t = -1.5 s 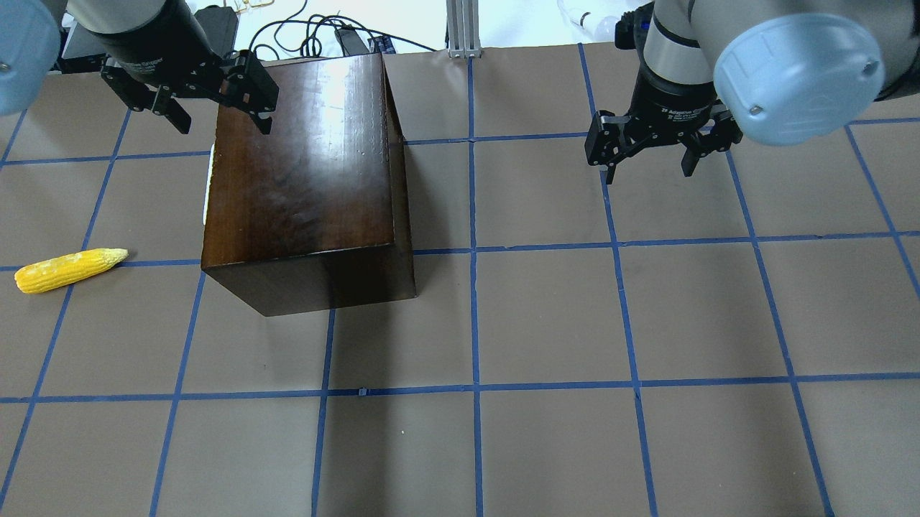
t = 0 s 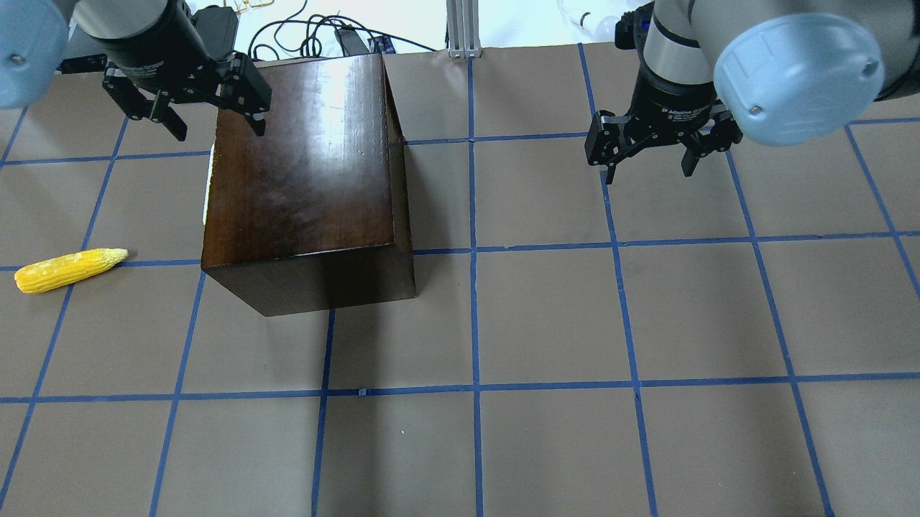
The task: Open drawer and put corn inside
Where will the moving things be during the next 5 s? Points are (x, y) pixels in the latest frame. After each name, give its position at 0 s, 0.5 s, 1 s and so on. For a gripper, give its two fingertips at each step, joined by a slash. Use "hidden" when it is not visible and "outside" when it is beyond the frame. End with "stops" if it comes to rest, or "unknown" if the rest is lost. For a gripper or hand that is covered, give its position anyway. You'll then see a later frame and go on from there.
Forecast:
robot's left gripper: (165, 139)/(234, 130) (122, 151)/(181, 132) (111, 177)/(160, 160) (140, 185)/(181, 168) (160, 197)/(197, 177) (171, 196)/(206, 175) (178, 201)/(213, 181) (184, 208)/(218, 189) stops

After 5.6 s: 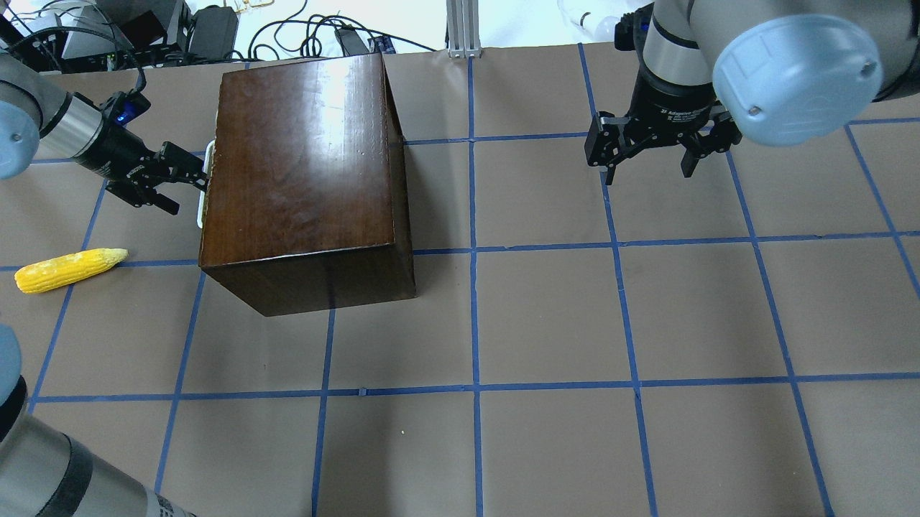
wooden drawer with white handle: (277, 187) (270, 187) (261, 188) (255, 188) (250, 189) (243, 190) (237, 190) (227, 191) (216, 191) (210, 192) (204, 194)
robot's left gripper: (179, 211)/(215, 194) (172, 209)/(209, 193) (162, 210)/(201, 196) (156, 208)/(196, 195) (151, 209)/(192, 196) (145, 211)/(186, 199) (136, 211)/(178, 200) (123, 215)/(165, 204) (112, 216)/(155, 204) (105, 217)/(148, 205) (98, 217)/(141, 206)

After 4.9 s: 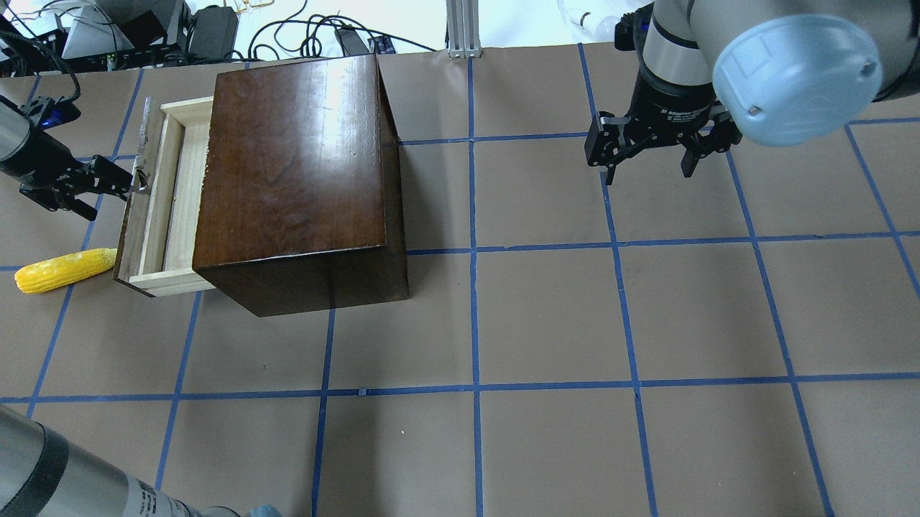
robot's left gripper: (99, 218)/(141, 206) (93, 214)/(137, 203) (72, 202)/(118, 191) (31, 206)/(80, 201) (2, 219)/(45, 228) (4, 222)/(33, 246) (9, 224)/(19, 261) (19, 245)/(22, 287) (44, 256)/(41, 299) (61, 249)/(56, 292) (66, 250)/(62, 292)

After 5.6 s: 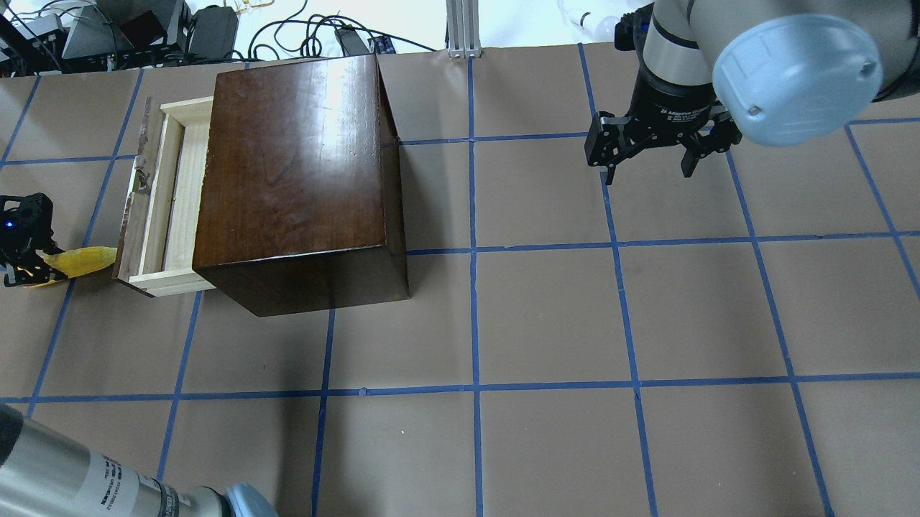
yellow corn cob: (68, 266) (56, 248) (45, 230) (45, 200) (58, 179) (75, 172) (93, 164) (103, 157) (107, 145) (124, 144) (144, 162)
robot's left gripper: (66, 259)/(65, 280) (58, 251)/(57, 270) (42, 229)/(42, 247) (37, 199)/(36, 212) (49, 176)/(45, 190) (77, 168)/(72, 182) (93, 161)/(88, 175) (99, 159)/(101, 171) (102, 146)/(112, 156) (119, 152)/(133, 155) (141, 162)/(157, 162)

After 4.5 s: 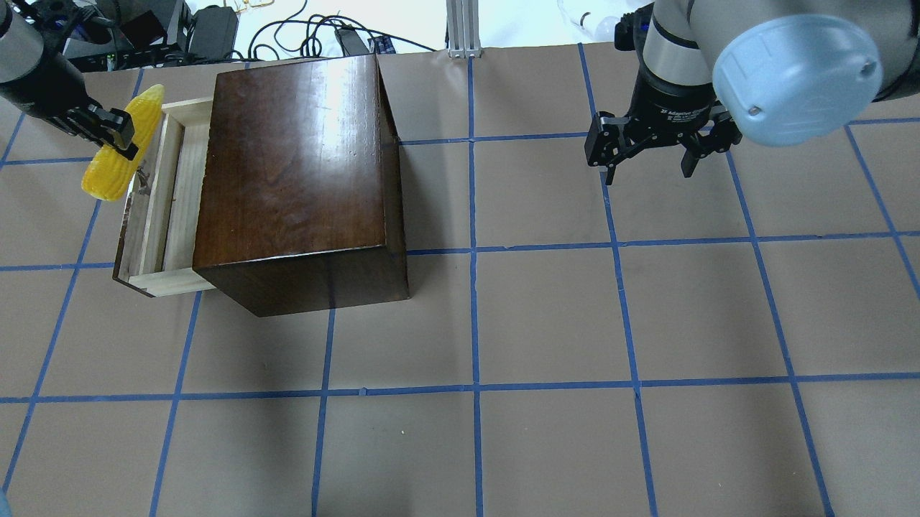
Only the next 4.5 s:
yellow corn cob: (124, 144) (143, 161) (163, 179) (183, 197) stops
robot's left gripper: (119, 151)/(133, 155) (141, 162)/(156, 162) (139, 166)/(167, 164) (111, 161)/(171, 157) (111, 145)/(176, 142) (169, 143)/(240, 146) (200, 149)/(274, 157) (187, 151)/(262, 157) stops

